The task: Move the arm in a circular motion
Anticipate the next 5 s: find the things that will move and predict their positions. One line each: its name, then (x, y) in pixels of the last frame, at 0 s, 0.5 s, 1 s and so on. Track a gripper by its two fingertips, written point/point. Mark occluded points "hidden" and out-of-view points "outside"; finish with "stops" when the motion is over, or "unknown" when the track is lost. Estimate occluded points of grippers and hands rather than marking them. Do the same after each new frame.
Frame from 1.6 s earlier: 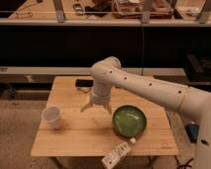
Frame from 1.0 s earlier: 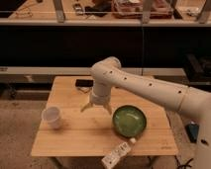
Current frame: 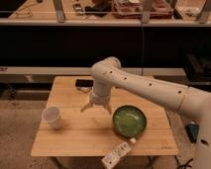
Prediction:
robot's right gripper: (107, 113)/(82, 112) (113, 107)/(90, 106) (123, 87)/(102, 89) (149, 90)/(126, 89) (158, 112)/(133, 104) (128, 126)/(101, 123) (97, 111)/(74, 113) (117, 87)/(98, 89) (142, 83)/(122, 82) (166, 94)/(142, 88) (142, 122)/(115, 113)

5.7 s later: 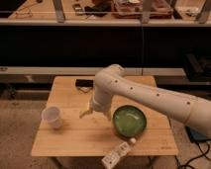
robot's right gripper: (106, 119)/(81, 118) (108, 93)/(87, 95) (123, 82)/(103, 83) (147, 85)/(125, 82) (160, 105)/(135, 98) (144, 128)/(117, 120) (114, 121)/(89, 119) (109, 101)/(87, 102) (120, 84)/(100, 84) (151, 88)/(128, 85) (163, 113)/(137, 104)

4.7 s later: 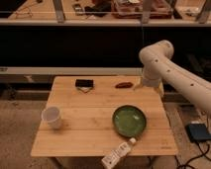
robot's right gripper: (159, 96)/(135, 91) (158, 122)/(131, 113) (129, 126)/(102, 120) (99, 111)/(76, 111) (115, 87)/(95, 86) (147, 83)/(125, 78) (161, 113)/(135, 102) (144, 135)/(117, 123) (106, 130)/(80, 126) (102, 103)/(80, 103) (122, 91)/(101, 89)

